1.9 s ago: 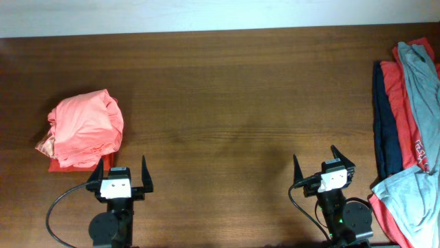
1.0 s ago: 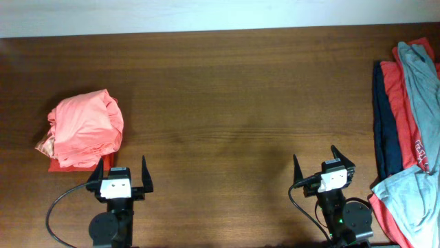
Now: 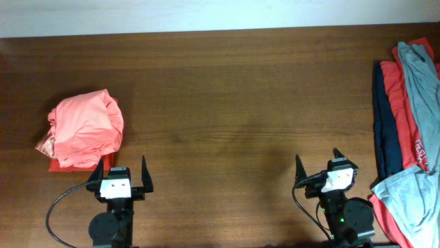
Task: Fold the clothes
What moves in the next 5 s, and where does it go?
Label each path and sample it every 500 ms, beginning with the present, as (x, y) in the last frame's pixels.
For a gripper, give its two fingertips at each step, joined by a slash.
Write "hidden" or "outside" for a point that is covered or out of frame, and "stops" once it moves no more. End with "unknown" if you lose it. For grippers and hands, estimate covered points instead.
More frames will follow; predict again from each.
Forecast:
light blue t-shirt: (422, 152) (422, 152) (422, 152) (422, 152) (422, 152) (422, 152) (422, 152) (422, 151) (421, 148) (421, 146) (418, 143)
robot's left gripper: (102, 160)/(141, 157) (94, 143)/(135, 142) (101, 117)/(141, 119) (103, 110)/(142, 112) (106, 109)/(144, 112) (105, 108)/(144, 110) stops
robot's right gripper: (299, 156)/(335, 150) (327, 155)/(368, 160) (349, 146)/(390, 160) (388, 163)/(418, 194) (401, 179)/(422, 206) (387, 183)/(404, 207) (389, 197)/(390, 197) (396, 187)/(396, 187) (383, 166)/(384, 167) stops

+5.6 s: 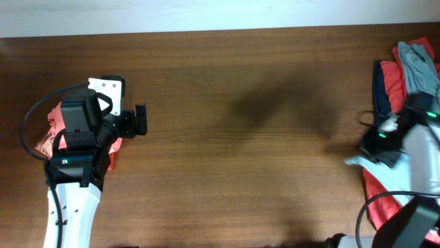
light blue t-shirt: (415, 138) (360, 108) (352, 110) (352, 110) (352, 110) (352, 110) (310, 97) (269, 84) (269, 84) (269, 84) (257, 86)
robot's left gripper: (104, 103)/(143, 105) (105, 100)/(144, 103) (146, 90)/(181, 100) (221, 106)/(247, 117) (247, 101)/(271, 107) (267, 104)/(268, 104) (220, 85)/(220, 85) (136, 79)/(158, 68) (193, 111)/(204, 108) (194, 116)/(196, 116) (162, 114)/(162, 114)
robot's right gripper: (353, 149)/(353, 150) (231, 121)/(253, 117) (304, 94)/(342, 98) (344, 110)/(383, 120) (343, 114)/(383, 124) stops

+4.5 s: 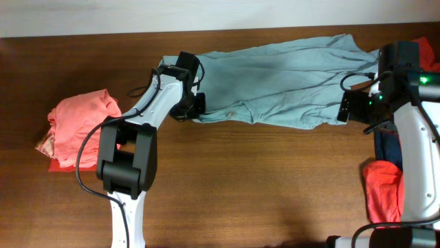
light blue t-shirt: (269, 84) (257, 86) (239, 87) (239, 87) (239, 87) (239, 87) (235, 87) (230, 87) stops
robot's left gripper: (194, 116)/(196, 116) (162, 114)/(162, 114) (137, 95)/(157, 84) (210, 101)/(229, 100) (217, 104)/(232, 107) (221, 107)/(223, 107) (208, 116)/(208, 116) (143, 129)/(143, 129) (145, 127)/(145, 127) (146, 122)/(146, 122) (147, 121)/(147, 121)
robot's right gripper: (343, 115)/(383, 125) (343, 115)/(383, 125) (343, 115)/(383, 125) (343, 115)/(383, 125) (343, 115)/(383, 125) (343, 116)/(383, 126) (343, 116)/(383, 126) (343, 116)/(383, 126) (338, 111)/(376, 119) (318, 114)/(349, 118) (313, 111)/(342, 114)

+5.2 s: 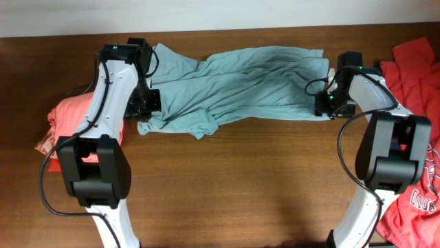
light blue t-shirt: (228, 87) (232, 90) (236, 93) (236, 93) (236, 93) (236, 93) (236, 93) (236, 93) (232, 86) (265, 127) (252, 75)
robot's left gripper: (147, 121)/(147, 121) (147, 120)/(147, 120) (147, 119)/(147, 119) (147, 119)/(147, 119) (147, 119)/(147, 119) (147, 119)/(147, 119) (147, 119)/(147, 119) (148, 118)/(148, 118) (118, 93)/(118, 93) (85, 78)/(85, 78) (127, 7)/(127, 7)
robot's right gripper: (318, 113)/(332, 115) (326, 138)/(335, 138) (326, 137)/(342, 137) (324, 129)/(339, 130) (326, 129)/(336, 130) (325, 130)/(335, 131) (327, 132)/(332, 133) (334, 126)/(334, 126) (397, 94)/(398, 94) (427, 94)/(427, 94) (379, 56)/(379, 56)

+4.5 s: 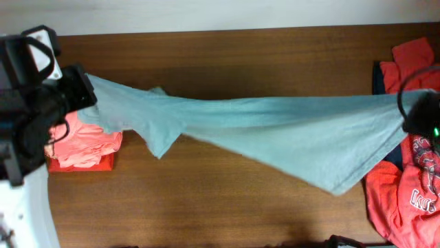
light blue t-shirt: (265, 127) (252, 75) (232, 45) (238, 86) (243, 107) (244, 107) (245, 103) stops
robot's left gripper: (85, 78)/(85, 78) (127, 7)/(127, 7) outside (143, 88)/(143, 88) (147, 146)/(147, 146) (146, 138)/(146, 138) (141, 106)/(141, 106) (143, 101)/(143, 101) (142, 96)/(145, 95) (135, 111)/(153, 104) (141, 143)/(156, 138)
robot's right gripper: (427, 94)/(427, 94) (379, 56)/(379, 56) (418, 34)/(418, 34) (365, 121)/(366, 121) (356, 148)/(357, 148) (357, 143)/(357, 143) (368, 122)/(369, 122) (367, 121)/(367, 121) (357, 117)/(361, 118) (351, 118)/(365, 123) (351, 121)/(364, 125)

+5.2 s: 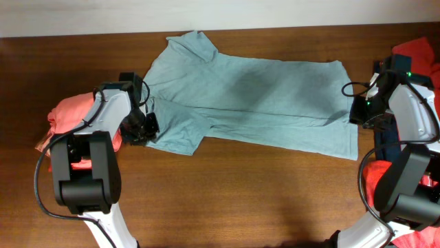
light blue t-shirt: (243, 102) (245, 101) (245, 99) (245, 99) (245, 99) (245, 99) (245, 102) (243, 118) (242, 128) stops
robot's left gripper: (146, 143)/(152, 141) (166, 126)/(166, 126) (163, 80)/(168, 78) (153, 91)/(163, 88) (147, 106)/(157, 103) (159, 112)/(169, 109) (159, 124)/(169, 122) (152, 164)/(161, 162) (151, 173)/(157, 172) stops
robot's right gripper: (351, 121)/(364, 125) (351, 121)/(364, 125) (351, 122)/(364, 126) (351, 121)/(364, 126) (342, 121)/(356, 125) (324, 135)/(339, 139) (324, 144)/(340, 148) (328, 163)/(348, 169) (336, 164)/(356, 173) (345, 136)/(366, 144) (328, 134)/(345, 139)

